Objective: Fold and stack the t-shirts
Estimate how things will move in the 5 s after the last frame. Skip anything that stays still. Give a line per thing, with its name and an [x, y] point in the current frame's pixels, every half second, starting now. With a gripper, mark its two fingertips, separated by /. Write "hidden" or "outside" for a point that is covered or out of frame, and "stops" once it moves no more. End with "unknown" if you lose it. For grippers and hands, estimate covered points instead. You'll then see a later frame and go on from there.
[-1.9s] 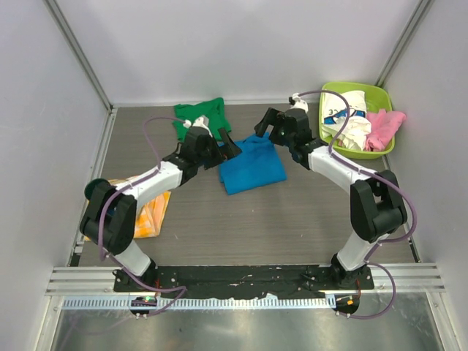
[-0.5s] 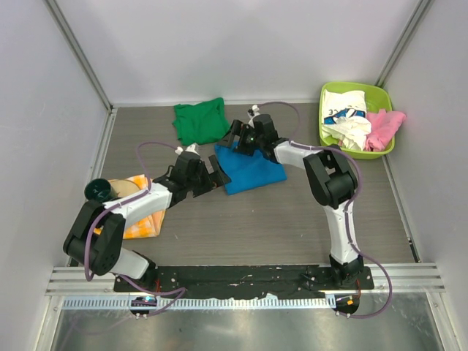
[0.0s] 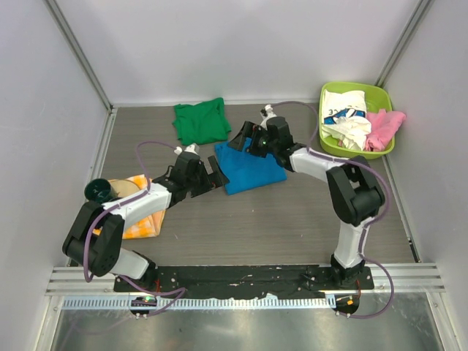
blue t-shirt: [250, 165] [250, 165] [252, 160] [253, 155] stops
robot's left gripper: [208, 188]/[228, 180] [209, 186]/[229, 177] [209, 185]/[229, 176] [208, 185]/[228, 177] [209, 190]/[228, 181] [201, 193]/[220, 184] [197, 199]/[216, 190] [198, 199]/[215, 187] [192, 197]/[209, 185] [193, 194]/[210, 181] [194, 191]/[210, 178]
robot's right gripper: [229, 146]/[245, 150] [232, 148]/[249, 151] [243, 143]/[259, 149] [247, 130]/[261, 137] [240, 134]/[262, 134] [252, 178]/[273, 165] [258, 208]/[266, 189] [262, 209]/[267, 192] [250, 197]/[258, 178] [248, 184]/[258, 166] [252, 177]/[253, 176]

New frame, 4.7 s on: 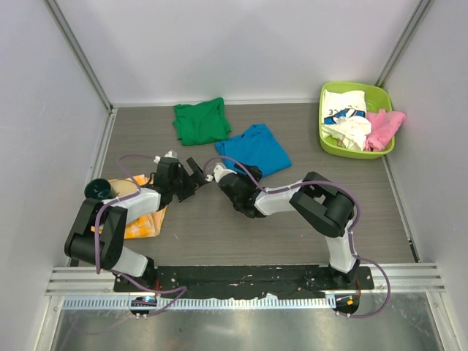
blue t-shirt: [253, 155] [255, 156] [256, 157] [254, 159] [253, 160] [251, 161] [249, 164] [249, 165] [253, 161] [258, 145] [241, 130]
robot's left gripper: [194, 191]/[210, 179] [196, 189]/[212, 176] [217, 184]/[226, 168] [229, 175]/[229, 160] [233, 176]/[233, 160] [233, 185]/[236, 168] [235, 180]/[239, 164] [236, 180]/[237, 178] [242, 164]/[243, 162] [253, 138]/[254, 137] [231, 124]/[232, 123]
robot's right gripper: [247, 180]/[256, 167] [253, 177]/[253, 177] [254, 174]/[254, 173] [251, 177]/[251, 176] [247, 175]/[247, 174] [245, 174]/[246, 174] [242, 175]/[243, 174] [244, 184]/[246, 181] [259, 176]/[280, 163] [266, 179]/[292, 172] [260, 194]/[284, 186]

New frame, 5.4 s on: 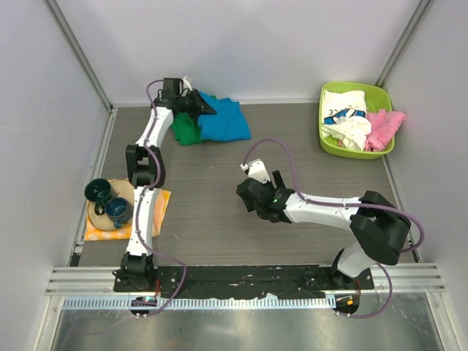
blue t-shirt: [222, 119] [205, 113] [188, 104] [181, 107] [175, 119] [174, 129] [174, 126] [169, 130] [167, 136] stops
green t-shirt: [197, 121] [187, 122] [175, 123] stops
robot's left gripper: [215, 113]/[216, 112] [202, 109]/[203, 108] [180, 94]/[181, 93] [170, 91]/[171, 90] [163, 115]/[164, 114] [168, 138]/[168, 137] [157, 126]/[165, 111] [148, 104]/[157, 88] [146, 111]/[155, 95] [169, 137]/[180, 120] [170, 121]/[179, 104]
robot's right gripper: [254, 198]/[278, 189] [251, 203]/[274, 193] [249, 206]/[272, 195] [248, 207]/[270, 196] [246, 210]/[268, 198] [244, 209]/[266, 196] [243, 207]/[266, 195] [243, 207]/[266, 195] [242, 205]/[265, 193] [200, 124]/[223, 118] [218, 152]/[240, 147]

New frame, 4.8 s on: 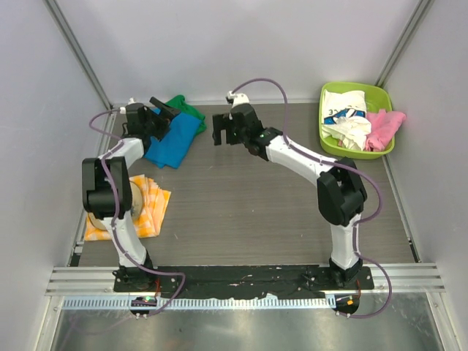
blue t-shirt: [167, 136] [167, 136] [175, 139] [193, 143] [204, 143] stops
green t-shirt: [174, 121] [174, 121] [182, 123] [204, 128] [218, 130] stops
robot's left gripper: [169, 128]/[179, 111] [170, 113]/[180, 97] [191, 120]/[205, 109] [218, 128]/[233, 120] [209, 122]/[227, 112] [179, 166]/[198, 153] [177, 179]/[194, 164] [172, 164]/[186, 147] [170, 152]/[183, 136] [174, 145]/[182, 135] [177, 143]/[179, 141]
robot's right gripper: [213, 136]/[236, 131] [221, 153]/[243, 148] [227, 161]/[249, 155] [230, 162]/[252, 157] [235, 166]/[258, 160] [235, 177]/[257, 170] [237, 181]/[259, 174] stops

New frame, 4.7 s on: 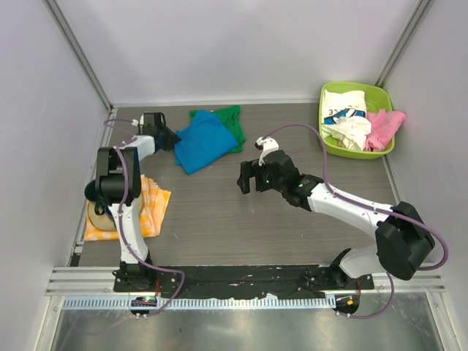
blue t-shirt: [205, 142] [207, 139] [209, 135] [237, 133] [278, 153] [279, 167] [269, 166] [258, 144] [244, 129] [229, 121] [218, 118]
robot's left gripper: [176, 144]/[179, 140] [178, 144]/[180, 142] [194, 119]/[196, 118] [248, 116]/[250, 115] [290, 118]/[292, 117] [258, 183]/[260, 183] [265, 148]/[267, 148] [250, 125]/[252, 124] [240, 105]/[242, 104] [221, 101]/[222, 100] [202, 101]/[204, 99]
robot's right gripper: [238, 183]/[260, 175] [239, 184]/[261, 177] [242, 187]/[264, 181] [260, 176]/[286, 173] [292, 170]/[321, 173] [289, 175]/[317, 177] [286, 176]/[314, 178] [286, 177]/[314, 179] [282, 180]/[309, 181] [279, 180]/[306, 181] [277, 181]/[304, 182]

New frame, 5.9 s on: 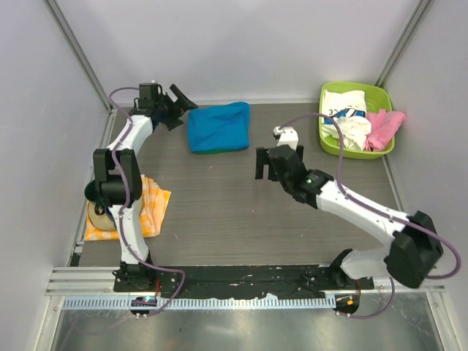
robot's left gripper: [184, 121]/[198, 106] [196, 146]/[211, 133] [202, 149]/[215, 137] [205, 147]/[217, 135] [205, 148]/[218, 136] [209, 105]/[221, 95] [215, 114]/[227, 104] [210, 114]/[221, 104] [201, 116]/[213, 104] [187, 134]/[208, 126] [145, 173]/[170, 164]
robot's right gripper: [259, 166]/[285, 164] [216, 115]/[237, 115] [205, 117]/[220, 121] [220, 103]/[230, 110] [226, 105]/[237, 113] [245, 85]/[264, 88] [259, 101]/[281, 102] [256, 132]/[278, 132] [265, 143]/[290, 145] [276, 146]/[303, 148] [278, 158]/[306, 159]

